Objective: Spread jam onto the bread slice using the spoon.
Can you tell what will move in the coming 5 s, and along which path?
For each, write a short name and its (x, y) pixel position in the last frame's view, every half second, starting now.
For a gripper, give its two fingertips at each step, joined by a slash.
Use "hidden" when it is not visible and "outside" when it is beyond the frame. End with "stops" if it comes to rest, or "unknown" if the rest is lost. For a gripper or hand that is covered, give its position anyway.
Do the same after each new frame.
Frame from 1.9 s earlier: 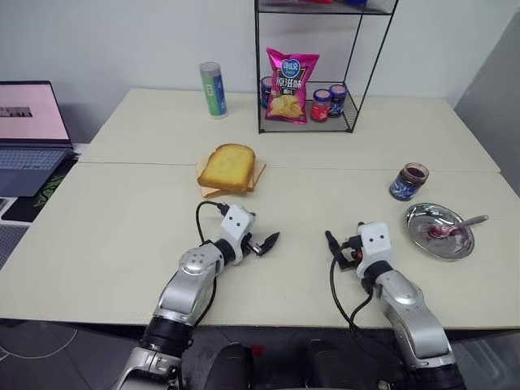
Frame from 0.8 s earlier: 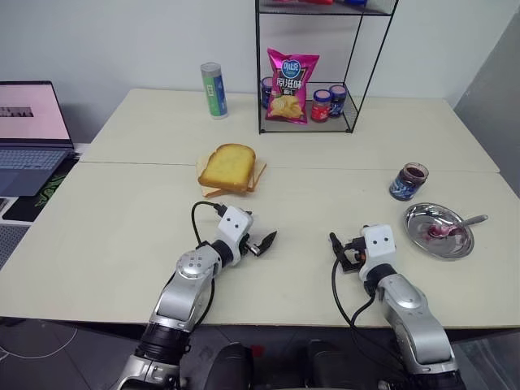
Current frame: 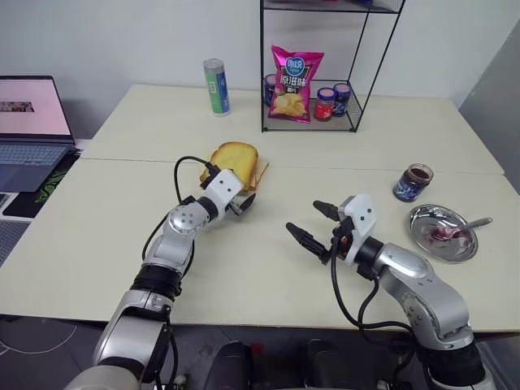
toasted bread slice: (227, 168) (226, 164) (240, 170) (275, 194) (310, 217) (316, 222) stops
metal spoon: (457, 227) (457, 227) (457, 227) (457, 227) (457, 227) (457, 227) (457, 227) (457, 227) (458, 228) (464, 232) (468, 222)
left gripper: (232, 175)/(256, 193) (237, 171)/(248, 182) (251, 177)/(256, 185) (282, 203)/(284, 215) (312, 230)/(313, 245) (328, 216)/(336, 247) (350, 201)/(367, 237) (355, 203)/(373, 239) (354, 208)/(372, 245) (351, 208)/(369, 245) (344, 203)/(362, 239)
right gripper: (286, 223)/(313, 202) (290, 221)/(317, 202) (304, 225)/(333, 208) (333, 236)/(366, 225) (362, 247)/(398, 242) (426, 220)/(457, 235) (474, 205)/(496, 231) (468, 200)/(485, 219) (466, 198)/(478, 216) (481, 207)/(486, 214) (492, 199)/(494, 205)

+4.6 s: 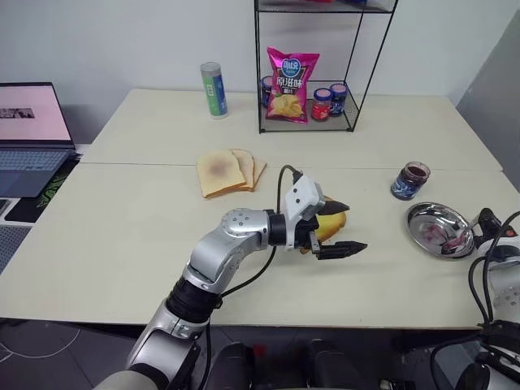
metal spoon: (465, 233) (469, 220) (473, 206) (477, 195) (461, 139) (445, 147) (439, 155) (436, 157) (439, 157) (442, 160) (444, 162)
left gripper: (350, 208)/(368, 245) (342, 201)/(361, 237) (334, 195)/(354, 229) (329, 189)/(349, 222) (323, 174)/(344, 204) stops
right gripper: (484, 209)/(487, 214) (494, 197)/(496, 202) (503, 185)/(504, 191) (510, 175)/(511, 181) (495, 107)/(493, 116) (470, 118)/(470, 125) (458, 129)/(458, 135) (454, 133)/(454, 140) (464, 135)/(463, 142) (470, 141)/(467, 147) (475, 147)/(472, 153)

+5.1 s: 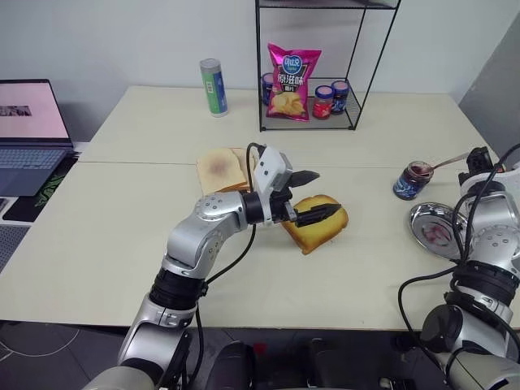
metal spoon: (445, 163) (413, 160) (381, 158) (348, 167) (326, 198) (332, 189) (339, 177) (339, 178) (338, 178) (334, 187) (345, 182)
left gripper: (320, 175)/(342, 206) (305, 183)/(325, 214) (290, 190)/(308, 222) (275, 199)/(292, 231) (268, 207)/(286, 239) (268, 203)/(287, 235) (270, 198)/(288, 231) (271, 199)/(290, 232) (272, 200)/(291, 232) (275, 199)/(293, 232) (280, 195)/(297, 229)
right gripper: (477, 148)/(474, 154) (443, 141)/(440, 147) (410, 134)/(407, 140) (371, 139)/(369, 145) (335, 171)/(335, 177) (341, 163)/(340, 168) (353, 151)/(351, 156) (357, 154)/(355, 159) (361, 156)/(359, 162) (358, 166)/(356, 172) (371, 161)/(369, 167)

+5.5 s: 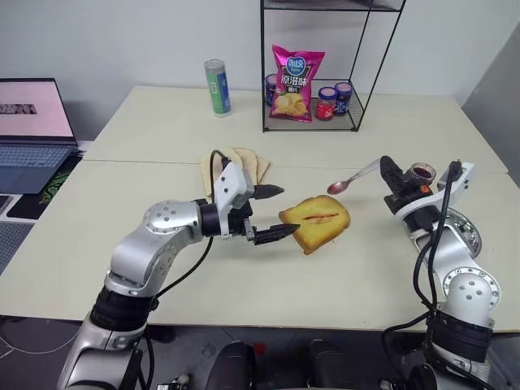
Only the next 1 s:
metal spoon: (356, 176) (432, 197) (473, 232)
left gripper: (285, 190)/(301, 226) (351, 191)/(357, 234) (384, 201)/(388, 245)
right gripper: (384, 156)/(382, 162) (467, 180)/(464, 187) (509, 219)/(505, 225)

